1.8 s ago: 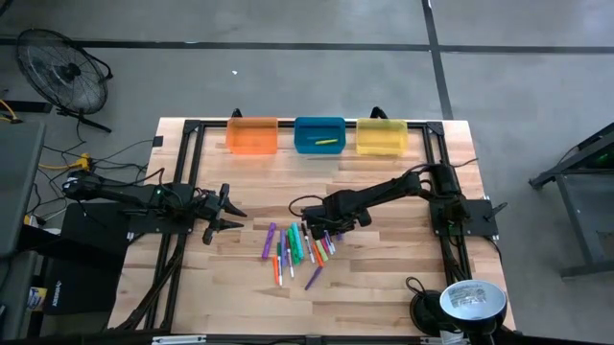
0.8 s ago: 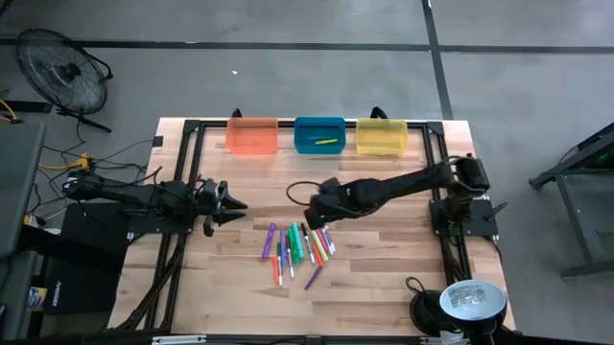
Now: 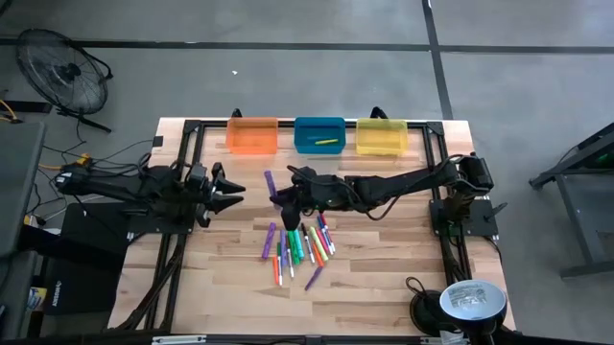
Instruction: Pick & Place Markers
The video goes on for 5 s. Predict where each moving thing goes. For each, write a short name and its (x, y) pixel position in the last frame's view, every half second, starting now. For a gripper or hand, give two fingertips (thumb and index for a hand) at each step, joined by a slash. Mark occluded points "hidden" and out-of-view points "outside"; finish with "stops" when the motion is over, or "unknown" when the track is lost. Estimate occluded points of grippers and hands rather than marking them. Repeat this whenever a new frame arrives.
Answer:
purple marker: (272, 190) (270, 192) (267, 194) (266, 194) (267, 192) (265, 177) (257, 153) (249, 135) (247, 131) stops
robot's left gripper: (246, 189)/(244, 197) (263, 181)/(262, 190) (272, 185)/(271, 194) (274, 186)/(274, 189) (274, 183)/(274, 186) (273, 170)/(273, 173) (263, 144)/(264, 147) (259, 135)/(260, 138) (254, 126)/(255, 129) stops
robot's right gripper: (271, 197)/(273, 194) (267, 193)/(268, 190) (267, 200)/(268, 197) (267, 202)/(268, 199) (267, 204)/(269, 197) (299, 178)/(303, 169) (335, 173)/(340, 165) (341, 186)/(347, 179) (343, 192)/(349, 186) stops

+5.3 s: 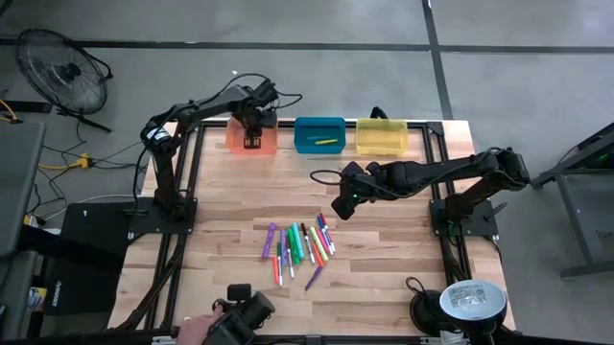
robot's left gripper: (256, 128)/(256, 133) (263, 120)/(264, 125) (260, 117)/(261, 120) (238, 163)/(238, 164) (247, 211)/(247, 213) (260, 224)/(261, 225) (259, 225)/(268, 231) (261, 222)/(271, 227) (261, 226)/(273, 232) (266, 231)/(278, 237) (262, 233)/(273, 240)

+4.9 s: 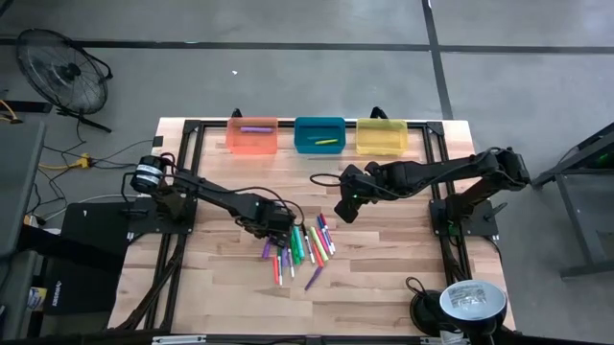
purple marker: (269, 241) (265, 240) (263, 239) (263, 238) (262, 235) (261, 232) (265, 215) (270, 193) (273, 175) (271, 155) (260, 132)
robot's left gripper: (262, 234)/(274, 240) (263, 235)/(268, 238) (264, 236)/(268, 238) (264, 236)/(268, 238) (265, 235)/(268, 237) (267, 230)/(270, 232) (269, 203)/(272, 206) (280, 181)/(282, 184) (276, 171)/(278, 174) (276, 148)/(278, 152) (264, 124)/(265, 127)

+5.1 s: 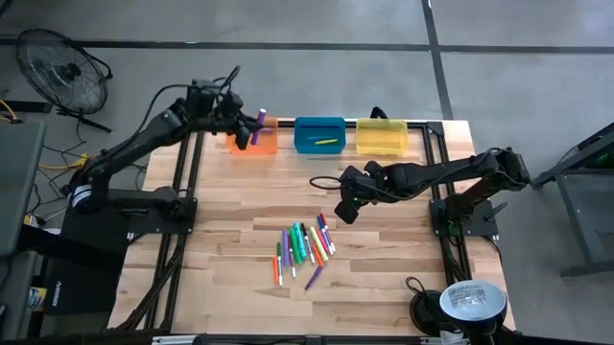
robot's left gripper: (261, 122)/(263, 125) (257, 124)/(259, 126) (252, 127)/(253, 131) (255, 130)/(255, 133) (254, 127)/(255, 133) (252, 128)/(254, 133) (252, 136)/(255, 141) (253, 170)/(257, 174) (254, 213)/(258, 218) (255, 241)/(261, 244) (269, 258)/(275, 261)
robot's right gripper: (343, 195)/(348, 188) (343, 191)/(348, 184) (342, 188)/(348, 181) (342, 186)/(348, 180) (342, 187)/(348, 181) (342, 189)/(348, 182) (351, 191)/(358, 185) (357, 190)/(363, 184) (357, 193)/(363, 186) (356, 200)/(362, 193) (355, 203)/(361, 196)

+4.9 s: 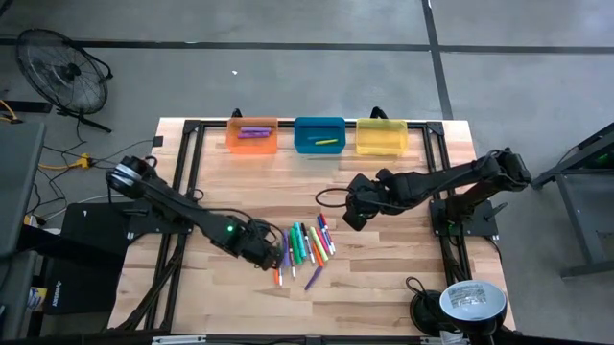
robot's left gripper: (264, 255)/(270, 257) (269, 263)/(275, 265) (272, 264)/(278, 265) (271, 263)/(278, 264) (267, 265)/(274, 267) (264, 267)/(269, 271) (261, 270)/(266, 274) (258, 271)/(263, 275) (262, 270)/(266, 275) stops
robot's right gripper: (356, 202)/(361, 195) (354, 208)/(360, 201) (354, 209)/(359, 201) (355, 208)/(359, 199) (354, 208)/(359, 200) (355, 215)/(359, 207) (357, 222)/(361, 214) (357, 227)/(361, 219) stops

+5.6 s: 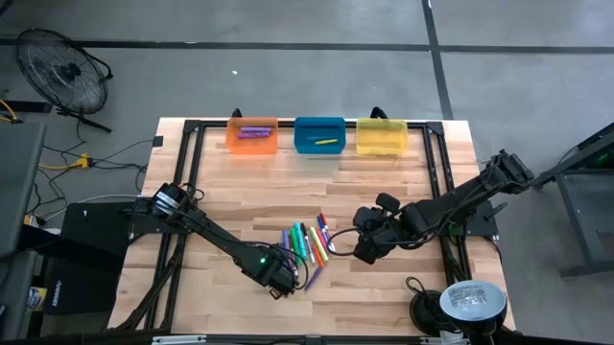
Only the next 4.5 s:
orange marker: hidden hidden hidden hidden (307, 151) (306, 132) (315, 130) (320, 127) (322, 141) (322, 139)
hand on the left: outside outside outside outside outside (274, 342)/(278, 330) (286, 335)/(291, 319) (293, 332)/(299, 312) (293, 332)/(297, 310) (289, 342)/(296, 328)
robot's left gripper: (266, 270)/(267, 271) (268, 262)/(269, 264) (283, 242)/(284, 243) (308, 199)/(309, 200) (304, 147)/(304, 148) (304, 133)/(304, 134) (318, 124)/(318, 126) stops
robot's right gripper: (358, 230)/(362, 221) (377, 226)/(381, 217) (387, 226)/(391, 218) (389, 229)/(392, 221) (376, 211)/(382, 205) (367, 194)/(374, 191) (364, 189)/(371, 186) (363, 190)/(370, 187) (363, 191)/(370, 189) (363, 195)/(369, 192)

